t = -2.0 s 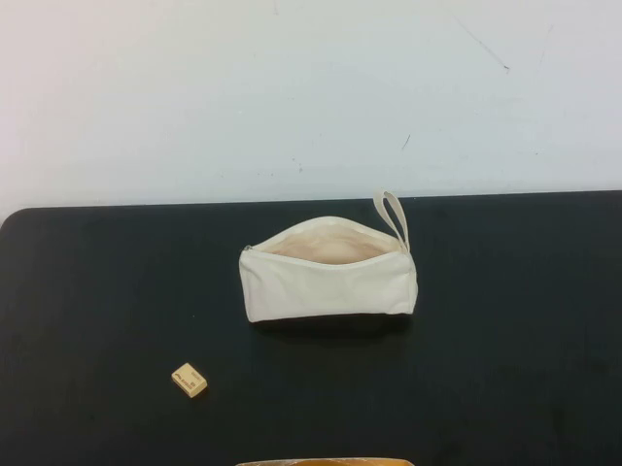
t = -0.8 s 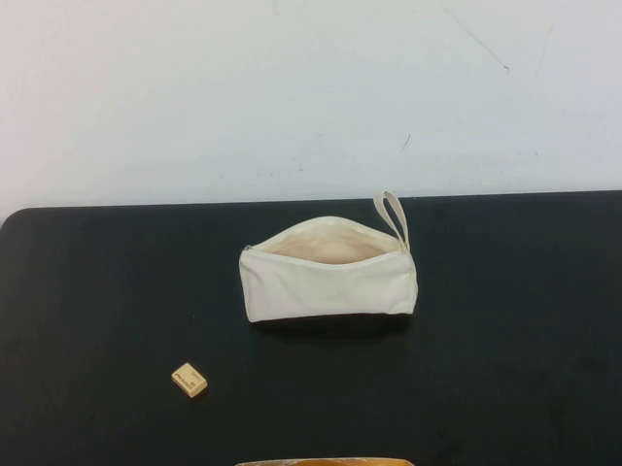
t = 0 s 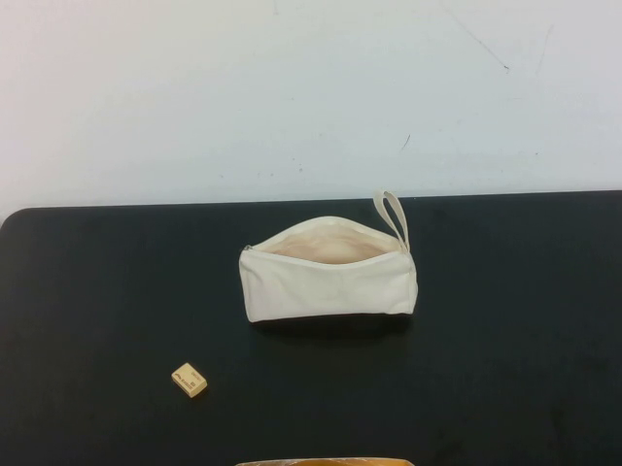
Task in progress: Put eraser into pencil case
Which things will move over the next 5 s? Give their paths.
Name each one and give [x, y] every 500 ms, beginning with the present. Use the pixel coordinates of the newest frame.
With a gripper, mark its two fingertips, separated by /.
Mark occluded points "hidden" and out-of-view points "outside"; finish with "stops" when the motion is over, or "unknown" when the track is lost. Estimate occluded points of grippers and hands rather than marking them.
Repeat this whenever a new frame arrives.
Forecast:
small yellow eraser: [190, 380] [190, 380] [190, 380] [190, 380] [190, 380] [190, 380] [190, 380] hidden [180, 381] [239, 294] [317, 180]
robot's left gripper: outside outside outside outside [59, 385]/[59, 385] [144, 375]/[144, 375] [168, 366]/[192, 384] [178, 362]/[212, 387] [182, 379]/[201, 394] [209, 262]/[230, 275] [310, 194]/[331, 200]

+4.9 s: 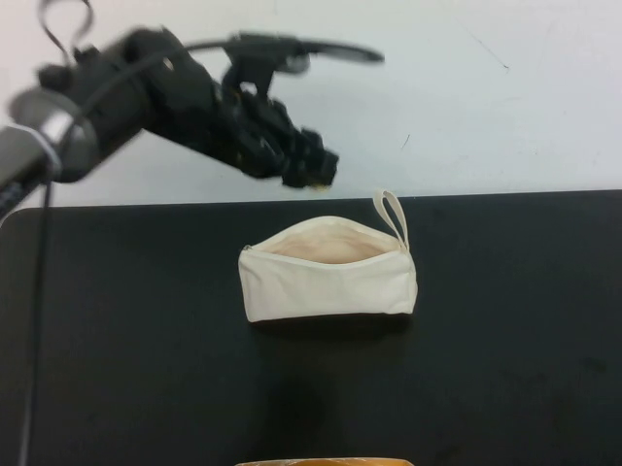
robot's left gripper: [308, 179]/[330, 184] [311, 173]/[322, 178] outside [117, 89]/[117, 89] [144, 258]/[144, 258] [54, 335]/[54, 335] outside outside outside stops

